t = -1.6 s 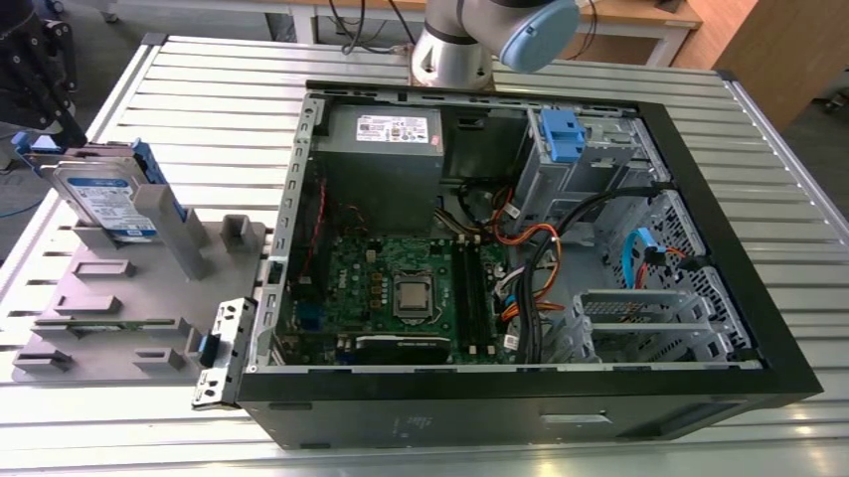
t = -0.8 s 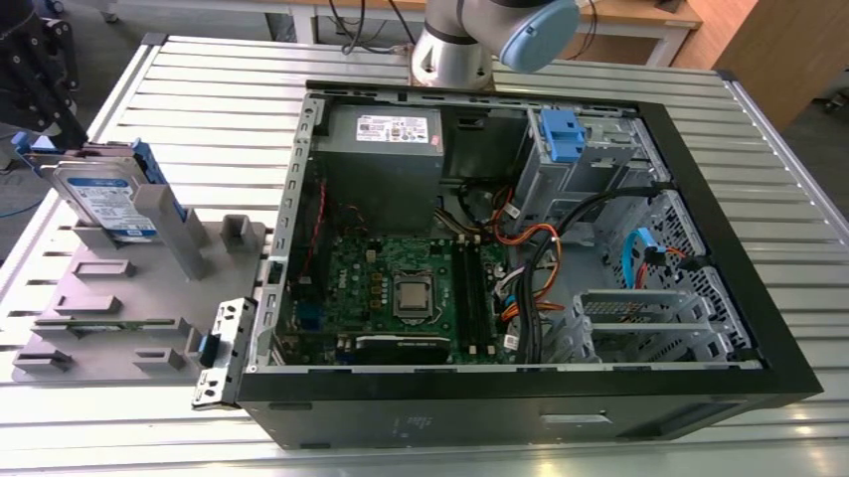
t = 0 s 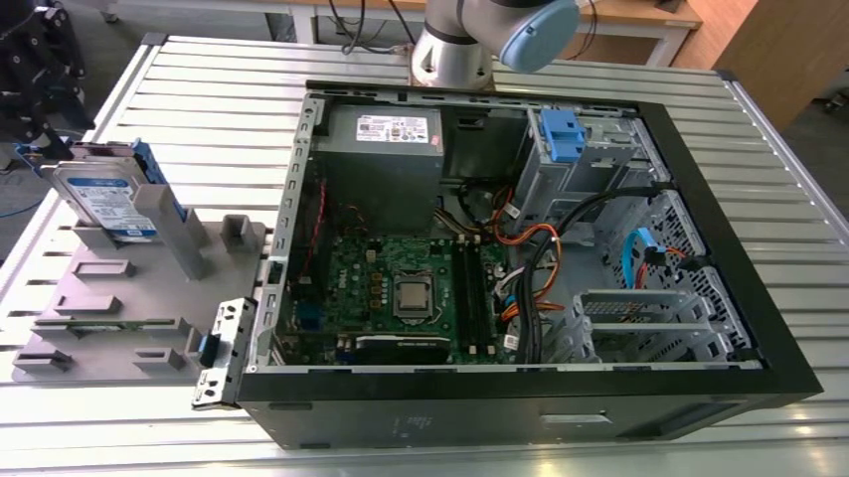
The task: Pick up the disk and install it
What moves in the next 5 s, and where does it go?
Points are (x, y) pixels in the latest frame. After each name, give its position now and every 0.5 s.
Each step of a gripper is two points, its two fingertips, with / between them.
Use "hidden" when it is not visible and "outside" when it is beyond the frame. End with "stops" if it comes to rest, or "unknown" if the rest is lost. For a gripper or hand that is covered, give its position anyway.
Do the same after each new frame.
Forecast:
black two-finger gripper: (65, 160)/(92, 129) (59, 164)/(94, 122) (57, 166)/(94, 119) (57, 166)/(94, 119) (59, 167)/(96, 121) (61, 170)/(99, 124) (66, 176)/(102, 130) (71, 183)/(105, 136) (75, 188)/(109, 142) (79, 193)/(113, 147) (80, 194)/(114, 149)

